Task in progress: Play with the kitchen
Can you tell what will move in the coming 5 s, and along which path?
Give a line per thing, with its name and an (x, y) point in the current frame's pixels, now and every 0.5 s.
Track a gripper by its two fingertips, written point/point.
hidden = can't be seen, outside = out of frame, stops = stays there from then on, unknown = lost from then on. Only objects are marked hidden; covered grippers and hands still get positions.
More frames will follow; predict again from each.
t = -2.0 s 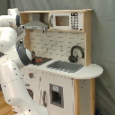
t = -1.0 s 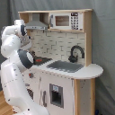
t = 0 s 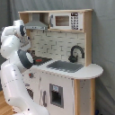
small silver pot: (29, 54) (31, 52) (35, 52) (41, 53) (47, 54) (47, 55) (47, 56) (48, 57) (48, 58) (49, 59) (49, 61)
gripper: (26, 56)/(26, 56) (27, 53)/(27, 53) (31, 52)/(31, 52) (38, 54)/(38, 54) (42, 55)/(42, 55) (42, 55)/(42, 55) (42, 57)/(42, 57) (43, 58)/(43, 58) (43, 59)/(43, 59) (44, 60)/(44, 60) (44, 62)/(44, 62)

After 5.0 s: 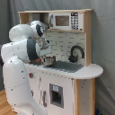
small silver pot: (49, 61) (51, 62) (52, 63) hidden hidden hidden hidden (67, 61) (69, 61) (68, 62) (68, 63)
gripper: (44, 62)/(44, 62) (45, 63)/(45, 63) (46, 64)/(46, 64) (47, 64)/(47, 64) (48, 65)/(48, 65) (51, 64)/(51, 64) (56, 64)/(56, 64) (60, 64)/(60, 64) (63, 65)/(63, 65) (63, 65)/(63, 65) (62, 67)/(62, 67)

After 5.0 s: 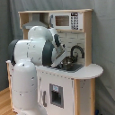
small silver pot: (68, 63) (66, 64) (63, 66) (63, 66) (63, 66) (62, 66) (61, 66) stops
gripper: (62, 67)/(62, 67) (60, 69)/(60, 69) (57, 70)/(57, 70) (58, 69)/(55, 71) (60, 64)/(55, 69) (60, 56)/(54, 62) (57, 50)/(53, 56) (50, 48)/(47, 53) (46, 47)/(44, 53) (42, 46)/(41, 52) (39, 45)/(38, 50)

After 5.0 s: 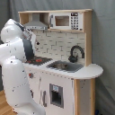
gripper: (39, 45)/(38, 50) (35, 42)/(34, 47) (30, 40)/(31, 45) (26, 39)/(28, 44) (21, 38)/(23, 43) (16, 39)/(20, 43) (12, 40)/(17, 45) (7, 42)/(14, 46) (5, 45)/(12, 48) (2, 53)/(9, 56) (2, 64)/(10, 65)

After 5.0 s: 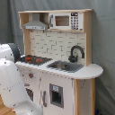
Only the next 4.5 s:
gripper: (2, 64)/(10, 65) (8, 70)/(15, 72) (10, 69)/(17, 71) (13, 70)/(16, 71) (15, 71)/(15, 71) stops

